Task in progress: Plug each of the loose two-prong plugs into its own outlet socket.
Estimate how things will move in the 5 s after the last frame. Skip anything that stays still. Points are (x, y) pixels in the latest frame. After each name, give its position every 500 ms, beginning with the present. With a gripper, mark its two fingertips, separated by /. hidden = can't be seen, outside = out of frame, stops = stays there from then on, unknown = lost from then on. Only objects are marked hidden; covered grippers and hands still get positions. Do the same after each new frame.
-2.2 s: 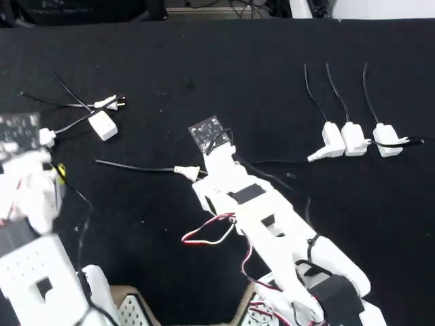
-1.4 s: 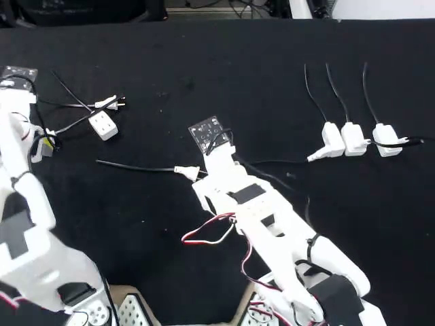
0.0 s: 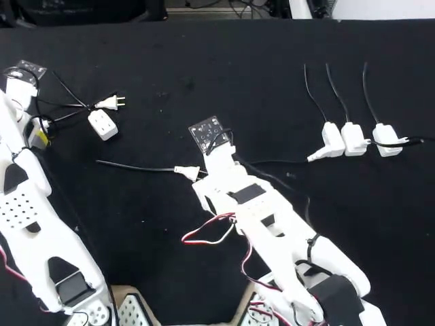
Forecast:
white outlet socket with black cord: (33, 128) (31, 129) (31, 126) (35, 132) (39, 138) (43, 146) (46, 152) (52, 155) (71, 162) stops
left gripper: (46, 145)/(29, 148) (27, 128)/(11, 136) (30, 115)/(15, 130) (35, 120)/(19, 137) (40, 125)/(22, 144) (38, 139)/(19, 156) (29, 155)/(10, 167) (38, 156)/(17, 167) (71, 152)/(45, 160) (91, 142)/(62, 149) (88, 157)/(60, 162)

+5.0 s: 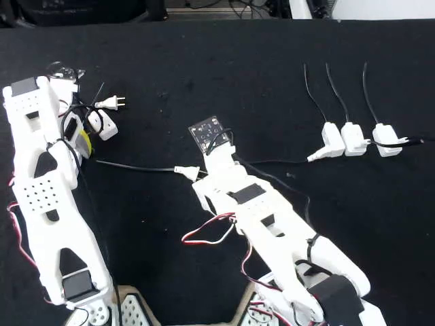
white outlet socket with black cord: (68, 160) hidden hidden (20, 197) (102, 205) (111, 207) (128, 205) (151, 201) (148, 202) stops
left gripper: (88, 157)/(60, 162) (74, 165)/(52, 168) (56, 182)/(34, 185) (38, 198)/(16, 202) (111, 186)/(89, 190) (112, 189)/(79, 194) (120, 205)/(87, 206) (142, 215)/(111, 213) (135, 192)/(104, 196) (116, 179)/(87, 189) (124, 178)/(94, 188)
right gripper: (212, 183)/(222, 177) (212, 183)/(222, 177) (212, 183)/(222, 177) (212, 183)/(222, 177) (212, 183)/(222, 177) (213, 184)/(222, 177) (215, 185)/(225, 179) (225, 181)/(235, 175) stops

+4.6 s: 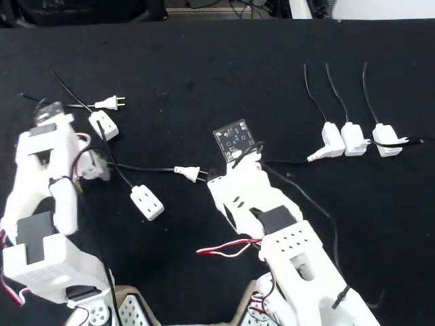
white outlet socket with black cord: (147, 202) (147, 202) (148, 204) (146, 202) (145, 200) (145, 200) (145, 200) (139, 208) (133, 218) (130, 222) (130, 222)
left gripper: (109, 179)/(80, 192) (127, 178)/(97, 187) (130, 181)/(102, 192) (116, 189)/(86, 202) (106, 195)/(76, 209) (105, 196)/(76, 209) (105, 196)/(76, 209) (99, 210)/(69, 225) (98, 212)/(72, 224) (102, 203)/(80, 214) (103, 202)/(82, 215)
right gripper: (225, 181)/(235, 175) (225, 181)/(235, 175) (225, 181)/(235, 175) (228, 178)/(238, 172) (228, 178)/(238, 172) (224, 182)/(234, 175) (219, 184)/(229, 177) (217, 186)/(227, 178) (210, 192)/(220, 183) (198, 194)/(209, 183) (185, 185)/(197, 170)

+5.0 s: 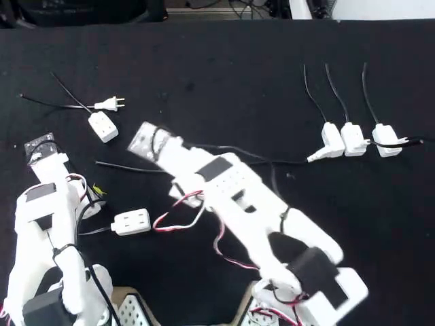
white two-prong plug with black cord: (187, 173) (190, 165) (192, 162) (202, 171) (228, 196) (225, 204) (218, 207) (198, 218) (203, 215) (216, 205) (230, 196)
right gripper: (185, 185)/(197, 170) (189, 178)/(199, 163) (191, 172)/(199, 159) (201, 179)/(208, 167) (223, 201)/(232, 191) (223, 209)/(232, 199) (220, 215)/(232, 204) (197, 225)/(209, 213) (200, 221)/(210, 210) (213, 212)/(223, 200) (226, 202)/(235, 191)

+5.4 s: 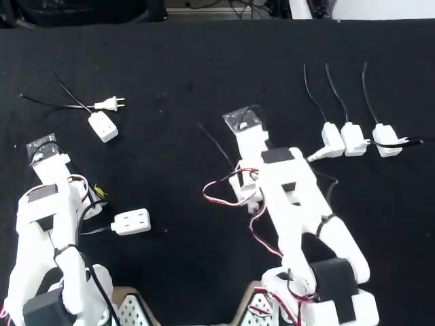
white two-prong plug with black cord: (250, 200) (255, 204) (249, 206) (217, 228) (215, 235) (224, 224) (234, 213) (240, 210) (238, 212) (236, 224) (247, 217)
right gripper: (246, 204)/(258, 196) (251, 208)/(263, 200) (243, 211)/(256, 202) (211, 230)/(225, 227) (209, 232)/(223, 234) (220, 225)/(230, 221) (231, 217)/(238, 208) (239, 217)/(243, 203) (236, 219)/(242, 205) (231, 229)/(239, 216) (241, 223)/(249, 210)

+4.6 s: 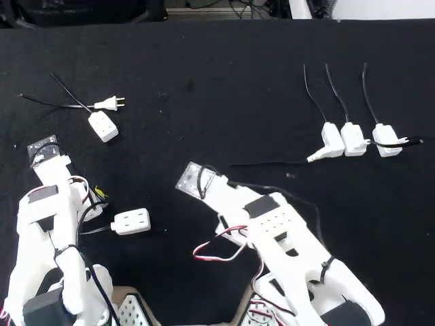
white two-prong plug with black cord: (235, 227) (250, 215) (249, 217) (249, 219) (249, 221) (246, 227) (239, 233) (231, 240) (225, 243) (224, 240) (224, 238)
right gripper: (230, 232)/(238, 219) (243, 221)/(251, 208) (245, 226)/(255, 211) (246, 227)/(256, 213) (246, 228)/(255, 215) (242, 234)/(250, 221) (235, 240)/(244, 227) (228, 247)/(235, 233) (223, 249)/(230, 236) (222, 246)/(229, 233) (222, 245)/(228, 232)

